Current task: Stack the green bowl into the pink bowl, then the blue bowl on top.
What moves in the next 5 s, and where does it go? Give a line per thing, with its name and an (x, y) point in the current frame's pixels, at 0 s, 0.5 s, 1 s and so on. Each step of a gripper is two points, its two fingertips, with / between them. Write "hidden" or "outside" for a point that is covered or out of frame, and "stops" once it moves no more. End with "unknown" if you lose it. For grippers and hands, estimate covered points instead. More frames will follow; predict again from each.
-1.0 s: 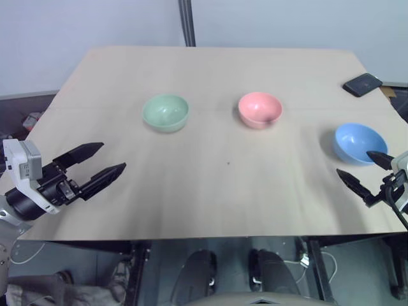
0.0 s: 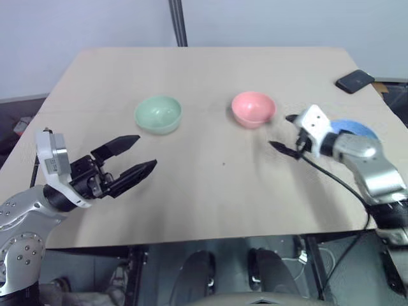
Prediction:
pink bowl: (254, 110) (255, 108) (252, 115) (242, 155) stops
green bowl: (159, 115) (159, 115) (159, 115) (160, 114) (165, 113) (177, 111) (237, 114) (244, 150) stops
blue bowl: (354, 141) (354, 141) (354, 141) (356, 141) (361, 144) (361, 144) (361, 144) (360, 144) (356, 138) (328, 125) (246, 140)
left gripper: (140, 136)/(157, 161) (141, 157)/(160, 183) (139, 152)/(160, 174) (144, 131)/(169, 144) (164, 119)/(182, 129) (186, 124)/(197, 129) (236, 127)/(241, 139) (236, 131)/(234, 164) (187, 129)/(199, 161) (178, 132)/(194, 159) (173, 137)/(191, 160)
right gripper: (285, 117)/(268, 142) (252, 115)/(244, 135) (242, 132)/(240, 139) (236, 165)/(233, 181) (254, 136)/(239, 166) (296, 137)/(274, 164) (321, 135)/(295, 158) (342, 142)/(316, 157) (341, 145)/(327, 150) (315, 135)/(303, 139) (245, 144)/(235, 157)

